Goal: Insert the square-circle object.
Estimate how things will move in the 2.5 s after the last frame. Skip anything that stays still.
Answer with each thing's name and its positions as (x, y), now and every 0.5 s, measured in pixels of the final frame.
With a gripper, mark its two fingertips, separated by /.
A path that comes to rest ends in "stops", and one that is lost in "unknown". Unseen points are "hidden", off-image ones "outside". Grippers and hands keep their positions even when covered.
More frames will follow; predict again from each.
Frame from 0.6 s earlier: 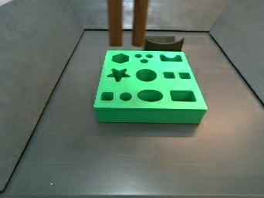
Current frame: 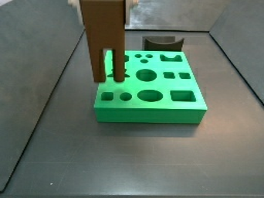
brown square-circle peg: (106, 37) (113, 59) (108, 60) (103, 59) (108, 65) (117, 74)
gripper: (116, 22)/(94, 22) (124, 45)/(102, 45) (121, 47)/(99, 47) (110, 45)/(88, 45) (120, 45)/(99, 45) (128, 60)/(108, 59)

